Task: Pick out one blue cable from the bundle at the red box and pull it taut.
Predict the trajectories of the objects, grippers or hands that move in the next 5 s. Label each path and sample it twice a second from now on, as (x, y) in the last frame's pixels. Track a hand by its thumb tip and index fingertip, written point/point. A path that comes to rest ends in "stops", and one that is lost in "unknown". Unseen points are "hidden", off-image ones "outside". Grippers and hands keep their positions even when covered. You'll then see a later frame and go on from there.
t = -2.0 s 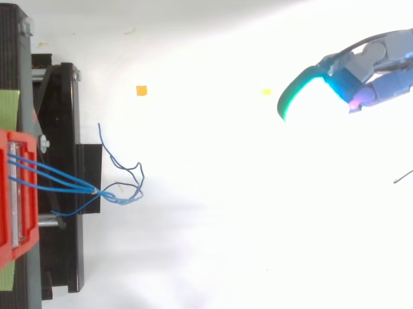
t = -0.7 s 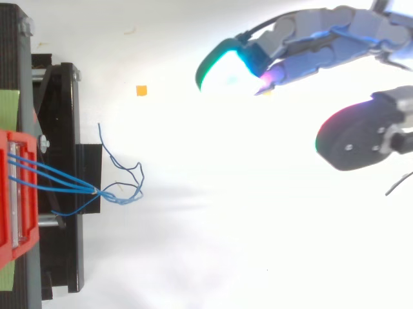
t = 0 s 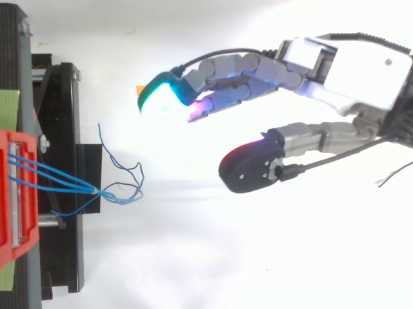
blue cable: (90, 186) (90, 186) (90, 186) (90, 186) (90, 186) (90, 186) (91, 185) (95, 183) (99, 180) (101, 176) (102, 173)
blue cable: (88, 189) (88, 189) (88, 189) (88, 189) (88, 189) (88, 189) (89, 189) (93, 187) (97, 185) (100, 182) (102, 180)
blue cable: (99, 192) (99, 192) (99, 192) (99, 192) (99, 192) (99, 192) (99, 192) (101, 190) (102, 188) (104, 186) (105, 185)
five-fingered robot hand: (218, 175)/(152, 127) (170, 187)/(123, 145) (143, 203)/(102, 165) (133, 230)/(84, 184) (125, 244)/(76, 197) (120, 247)/(77, 208) (117, 247)/(76, 215) (115, 236)/(81, 214) (114, 224)/(86, 213) (110, 214)/(91, 213) (107, 204)/(94, 215)

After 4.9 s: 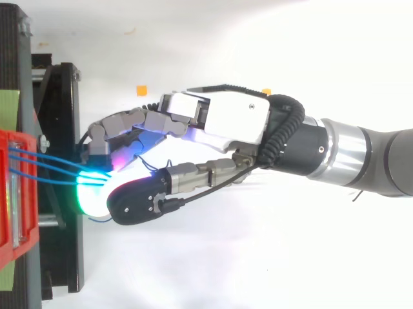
blue cable: (102, 173) (102, 174) (101, 173) (101, 179) (102, 190) (105, 190) (106, 189) (106, 186) (105, 187) (105, 185) (105, 183)
blue cable: (102, 180) (102, 180) (101, 180) (101, 185) (101, 195) (104, 196) (105, 195) (105, 192) (103, 193) (103, 191) (102, 188)
blue cable: (105, 185) (105, 187) (103, 186) (103, 191) (102, 203) (103, 204) (105, 203) (105, 201) stops
five-fingered robot hand: (105, 207)/(94, 215) (114, 197)/(94, 215) (101, 195)/(93, 214) (102, 201)/(96, 220) (103, 216)/(95, 233) (108, 222)/(99, 235) (118, 232)/(102, 234) (112, 226)/(100, 231) (110, 231)/(97, 230) (108, 227)/(98, 226) (105, 224)/(99, 222)

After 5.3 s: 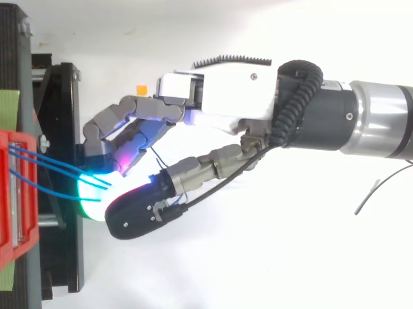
blue cable: (101, 200) (100, 206) (99, 209) (99, 205) (97, 211) (97, 211) (97, 210) (97, 208) stops
five-fingered robot hand: (103, 221)/(100, 220) (109, 231)/(103, 223) (112, 232)/(107, 225) (114, 230)/(108, 218) (124, 239)/(111, 217) (124, 243)/(109, 218) (124, 244)/(108, 217) (125, 243)/(109, 215) (118, 233)/(109, 214) (111, 222)/(110, 212) (114, 226)/(112, 212)

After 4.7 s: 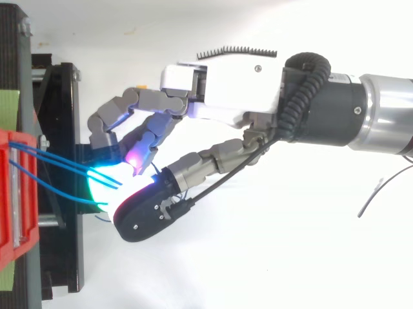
five-fingered robot hand: (111, 222)/(111, 212) (117, 229)/(113, 211) (119, 230)/(115, 211) (116, 221)/(116, 209) (112, 213)/(116, 208) (107, 205)/(115, 206) (106, 204)/(114, 205) (113, 214)/(116, 206) (120, 221)/(119, 206) stops

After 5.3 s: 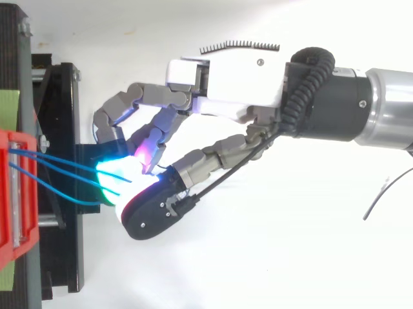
blue cable: (111, 174) (113, 171) (113, 169) (114, 168) (114, 167) (116, 168) (118, 169) (122, 174) (124, 178) (126, 176) (127, 174)
blue cable: (103, 188) (103, 189) (102, 190) (101, 192) (99, 194) (100, 193) (101, 193) (102, 199) (102, 205) (102, 200) (102, 198)
five-fingered robot hand: (119, 220)/(118, 204) (116, 218)/(118, 204) (112, 208)/(117, 202) (107, 196)/(116, 201) (103, 185)/(116, 200) (104, 190)/(115, 199) (104, 196)/(115, 198) (127, 211)/(129, 203) (138, 216)/(135, 206) (131, 201)/(132, 203) (127, 196)/(131, 202)

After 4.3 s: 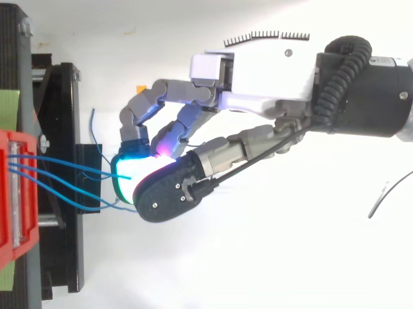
blue cable: (125, 177) (126, 175) (128, 173) (131, 170) (136, 160) (135, 151) (143, 153) (156, 163) (165, 162) (157, 134) (152, 121)
blue cable: (102, 200) (102, 199) (102, 198) (103, 198) (104, 198) (105, 194) (107, 195) (109, 198) (115, 191) (118, 176) (118, 171)
blue cable: (87, 209) (87, 209) (87, 209) (87, 209) (87, 209) (87, 209) (85, 208) (81, 206) (80, 204) (82, 197) (83, 193)
five-fingered robot hand: (132, 203)/(133, 203) (128, 198)/(132, 202) (125, 193)/(130, 201) (125, 186)/(131, 198) (125, 168)/(134, 190) (127, 156)/(135, 183) (144, 157)/(151, 187) (170, 167)/(176, 198) (200, 163)/(207, 194) (195, 131)/(200, 166) (188, 118)/(190, 154)

